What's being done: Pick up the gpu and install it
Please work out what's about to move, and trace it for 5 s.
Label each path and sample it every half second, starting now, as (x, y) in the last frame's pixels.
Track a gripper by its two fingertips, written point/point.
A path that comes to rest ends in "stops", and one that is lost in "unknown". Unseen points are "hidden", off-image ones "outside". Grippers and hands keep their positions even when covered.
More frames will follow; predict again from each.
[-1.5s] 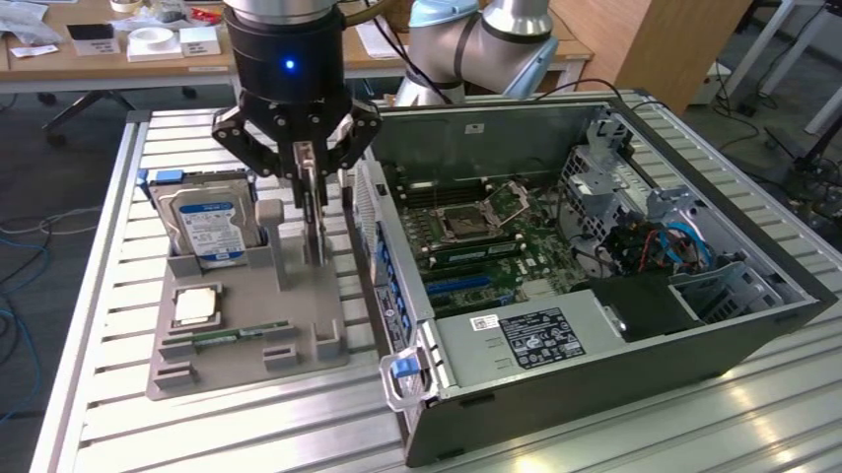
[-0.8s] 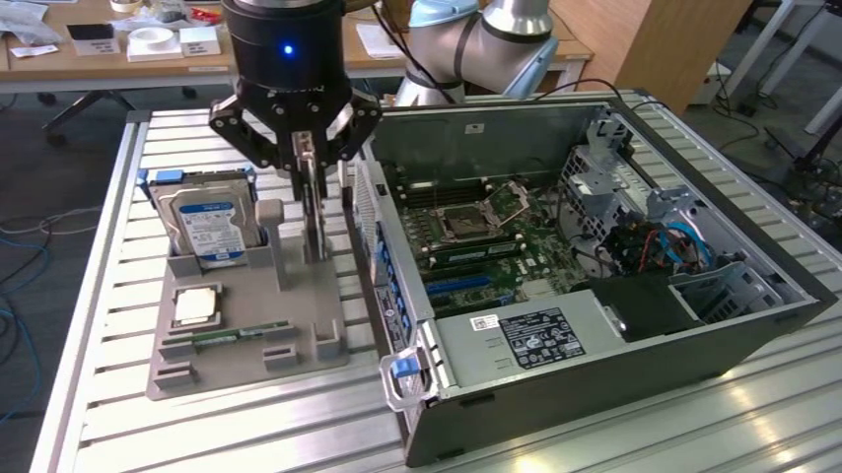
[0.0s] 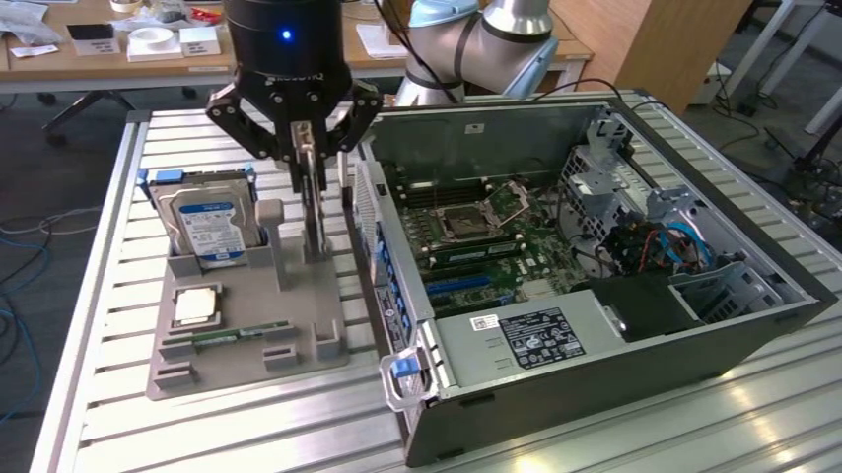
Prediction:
graphics card: (311, 193) (310, 188) (309, 182) (309, 176) (308, 170) (308, 164) (307, 158) (307, 151) (306, 145) (305, 138) (304, 131)
gripper: (319, 188)/(300, 189) (319, 182)/(300, 184) (318, 177)/(299, 179) (318, 172)/(299, 173) (317, 166)/(298, 168) (317, 161)/(297, 162) (316, 155)/(296, 157) (316, 149)/(296, 150) (315, 143)/(295, 144) (315, 138)/(294, 139) (315, 133)/(294, 134)

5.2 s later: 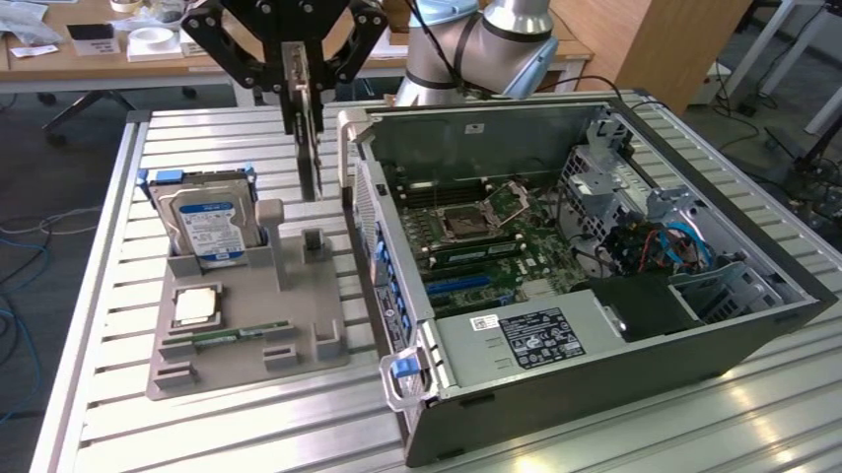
graphics card: (304, 129) (304, 123) (303, 117) (303, 111) (303, 105) (304, 101) (307, 99) (310, 97) (316, 95) (338, 93) (359, 91)
gripper: (314, 131)/(294, 132) (314, 126)/(293, 127) (314, 120)/(292, 121) (313, 115)/(292, 116) (313, 110)/(291, 112) (312, 105)/(290, 106) (312, 104)/(290, 105) (313, 104)/(291, 105) (324, 103)/(302, 104) (342, 101)/(321, 102) (361, 98)/(340, 99)

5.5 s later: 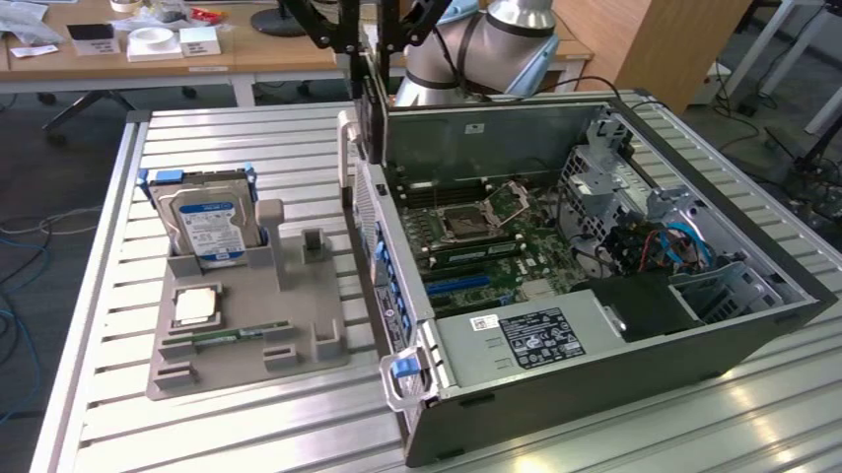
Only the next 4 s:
graphics card: (372, 88) (387, 86) (400, 85) (410, 85) (421, 84) (426, 84) (432, 83) (437, 83) (443, 83)
gripper: (377, 95)/(356, 96) (391, 92)/(371, 93) (404, 90)/(385, 90) (416, 87)/(397, 88) (426, 84)/(408, 85) (437, 81)/(418, 82) (447, 79)/(429, 80) stops

